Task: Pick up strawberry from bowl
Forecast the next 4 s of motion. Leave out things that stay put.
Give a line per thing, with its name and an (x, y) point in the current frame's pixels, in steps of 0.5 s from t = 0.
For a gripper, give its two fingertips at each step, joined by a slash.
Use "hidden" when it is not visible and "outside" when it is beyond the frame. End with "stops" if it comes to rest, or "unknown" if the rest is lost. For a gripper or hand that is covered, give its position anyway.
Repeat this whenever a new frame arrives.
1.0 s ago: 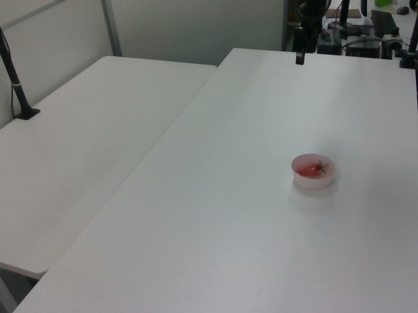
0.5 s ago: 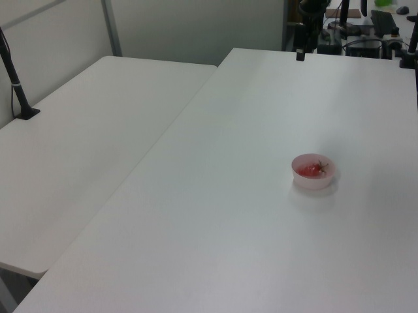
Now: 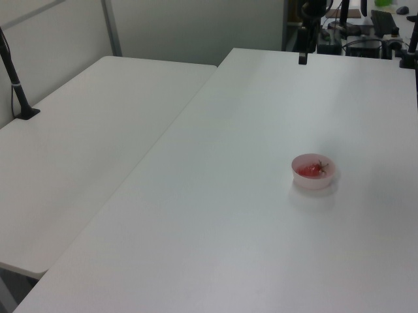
red strawberry: (310, 171) (310, 171) (310, 171) (310, 171) (311, 172) (305, 155) (296, 110) (300, 88) (304, 107)
gripper: (311, 53)/(303, 65) (308, 107)/(309, 123) (314, 148)/(321, 164) (311, 167)/(319, 182) (311, 171)/(317, 181) (306, 160)/(311, 169) (294, 99)/(293, 106) (303, 80)/(301, 86) (305, 113)/(304, 120)

